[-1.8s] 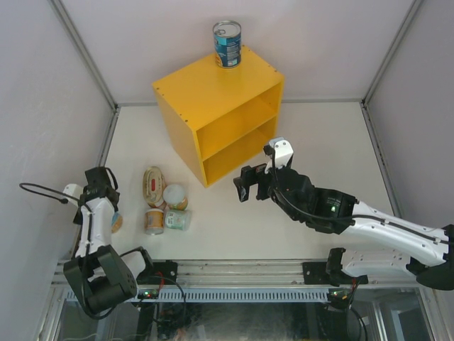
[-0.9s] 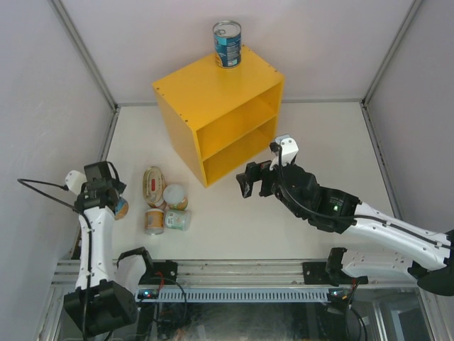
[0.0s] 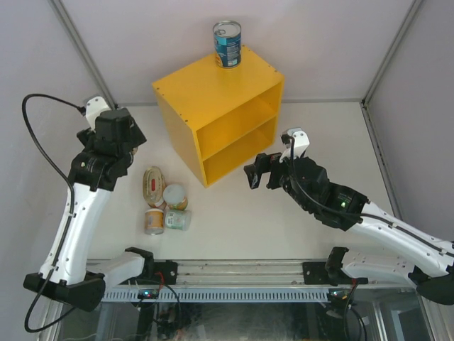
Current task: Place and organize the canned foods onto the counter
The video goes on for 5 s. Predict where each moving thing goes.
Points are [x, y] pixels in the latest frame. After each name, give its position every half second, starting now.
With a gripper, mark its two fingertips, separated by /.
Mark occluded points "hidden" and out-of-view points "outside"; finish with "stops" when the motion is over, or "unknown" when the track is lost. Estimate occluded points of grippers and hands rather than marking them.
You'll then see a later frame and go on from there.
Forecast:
blue Progresso soup can: [123, 141] [130, 124] [142, 101] [166, 86] [192, 82] [202, 84] [209, 85] [211, 83] stops
robot's left gripper: [105, 146]/[131, 132] [110, 126]/[138, 114] [118, 102]/[148, 90] [144, 81]/[175, 73] [178, 79]/[207, 77] [188, 81]/[216, 80] [192, 80]/[220, 79] [196, 78]/[223, 76] [198, 76]/[225, 74] [199, 74]/[228, 72] [199, 74]/[228, 72]
robot's right gripper: [246, 167]/[274, 161] [246, 167]/[273, 161] [246, 165]/[274, 159] [247, 158]/[276, 152] [253, 148]/[281, 144] [252, 143]/[281, 139] [253, 142]/[281, 139] [253, 142]/[282, 139] [254, 142]/[283, 139] [255, 142]/[284, 139] [255, 134]/[285, 132]

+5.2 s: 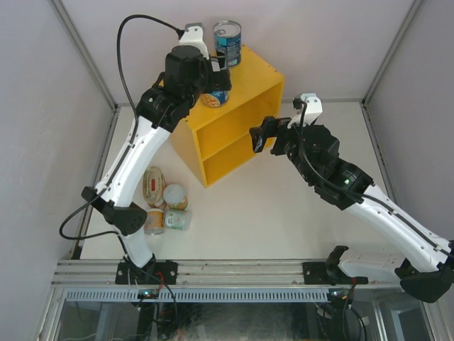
blue Progresso soup can: [214, 83] [212, 84] [209, 86] [209, 86] [209, 86] [208, 85] [206, 85] [207, 83] [224, 76] [240, 68] [248, 64]
robot's left gripper: [199, 74]/[228, 73] [196, 77]/[225, 77] [193, 70]/[223, 70] [184, 61]/[215, 57] [146, 76]/[173, 61] [157, 91]/[181, 76] [154, 94]/[175, 79] [149, 94]/[169, 78] [152, 95]/[171, 79] [155, 95]/[175, 80] [156, 99]/[175, 83]
robot's right gripper: [252, 128]/[282, 125] [245, 126]/[274, 122] [238, 125]/[268, 118] [230, 122]/[260, 114] [204, 112]/[234, 102] [196, 105]/[225, 94] [195, 94]/[223, 85] [195, 93]/[221, 85] [210, 85]/[234, 79] [234, 74]/[259, 70] [241, 68]/[266, 65]

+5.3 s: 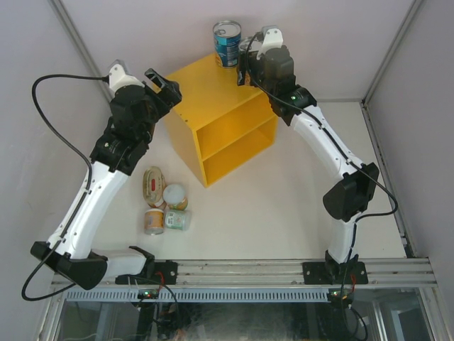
robot's left gripper: [156, 99]/[176, 84] [157, 98]/[177, 84] [155, 101]/[175, 86] [139, 118]/[158, 101] [141, 163]/[159, 144] [146, 184]/[162, 165] [141, 188]/[162, 176] [137, 184]/[161, 177] [140, 186]/[163, 179] [140, 184]/[164, 178] [140, 188]/[161, 175]
robot's right gripper: [241, 68]/[266, 65] [240, 68]/[268, 64] [244, 64]/[272, 61] [251, 54]/[282, 51] [249, 74]/[283, 68] [248, 117]/[281, 107] [260, 131]/[293, 121] [258, 134]/[291, 124] [252, 138]/[285, 127] [247, 139]/[280, 128] [243, 142]/[276, 130]

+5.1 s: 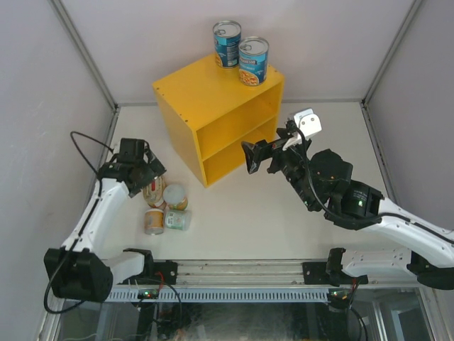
orange can with white lid: [175, 197] [175, 197] [175, 197] [175, 197] [175, 198] [175, 198] [174, 197] [170, 192] [164, 177] [156, 143] [161, 120]
robot's left gripper: [140, 189]/[160, 173] [159, 200]/[172, 179] [167, 205]/[177, 182] [168, 206]/[177, 183] [170, 205]/[179, 183] [171, 206]/[180, 186] [171, 204]/[180, 187] [165, 201]/[177, 185] [157, 185]/[171, 169] [147, 148]/[165, 133] [146, 119]/[167, 104]

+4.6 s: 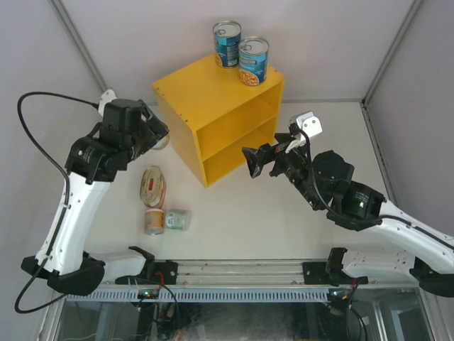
orange can with white lid: [155, 137] [163, 118] [180, 105] [192, 101] [199, 96] [202, 95] [205, 95] stops
robot's left gripper: [145, 142]/[164, 126] [147, 115]/[168, 101] [166, 106]/[187, 94] [180, 103]/[201, 92] [187, 99]/[207, 89] [190, 98]/[209, 88] [191, 96]/[212, 85] [194, 85]/[214, 73] [172, 87]/[191, 74] [163, 103]/[181, 92] [165, 113]/[183, 103]
robot's right gripper: [244, 147]/[275, 134] [237, 144]/[268, 131] [230, 129]/[262, 116] [215, 119]/[246, 107] [205, 113]/[235, 101] [204, 108]/[234, 97] [204, 103]/[233, 94] [207, 99]/[236, 90] [205, 104]/[234, 94] [199, 104]/[227, 94] [195, 108]/[221, 98]

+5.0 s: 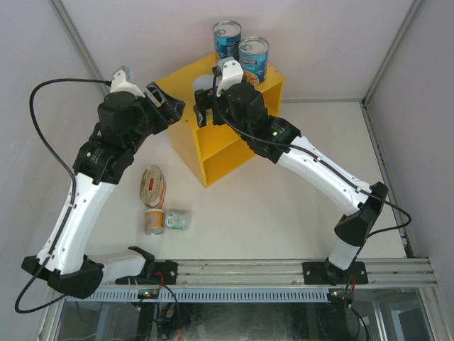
orange can with white lid: [206, 94] [207, 90] [207, 79] [206, 70] [205, 64] [205, 60] stops
robot's left gripper: [165, 113]/[183, 103] [163, 114]/[181, 105] [157, 119]/[175, 111] [158, 125]/[175, 118] [162, 128]/[178, 121] [164, 128]/[180, 122] [166, 127]/[182, 121] [166, 127]/[182, 121] [164, 128]/[179, 121] [157, 129]/[172, 120] [156, 149]/[171, 136]
robot's right gripper: [195, 108]/[221, 98] [200, 100]/[222, 93] [201, 85]/[221, 80] [198, 77]/[218, 71] [199, 70]/[219, 66] [199, 67]/[218, 63] [197, 68]/[221, 63] [197, 74]/[222, 68] [200, 82]/[225, 76] [206, 101]/[233, 93] [240, 129]/[269, 121]

